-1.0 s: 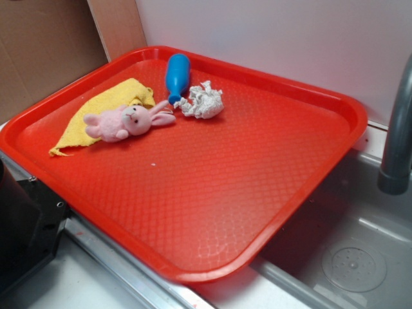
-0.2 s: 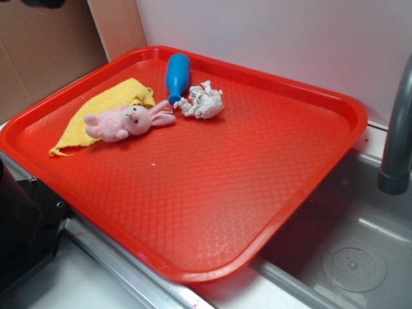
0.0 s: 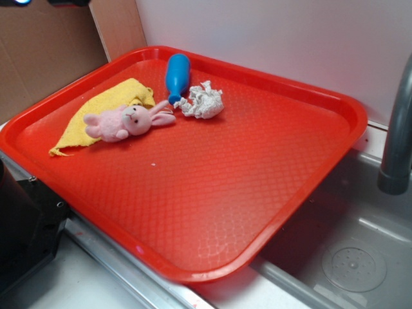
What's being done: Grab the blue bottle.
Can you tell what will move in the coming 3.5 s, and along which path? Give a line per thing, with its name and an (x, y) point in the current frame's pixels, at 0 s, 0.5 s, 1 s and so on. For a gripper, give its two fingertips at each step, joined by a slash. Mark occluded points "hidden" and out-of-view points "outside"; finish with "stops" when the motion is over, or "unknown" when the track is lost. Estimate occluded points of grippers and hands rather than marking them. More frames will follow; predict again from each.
blue plastic bottle: (178, 77) (178, 77) (178, 77) (178, 77) (178, 75) (177, 69) (173, 48) (134, 39)
robot's right gripper: (30, 6)/(78, 5) (75, 27)/(128, 18) (133, 58)/(180, 51) (156, 74)/(199, 69) (158, 85)/(194, 80) (165, 83)/(196, 80) (159, 59)/(192, 59) (137, 41)/(169, 44)

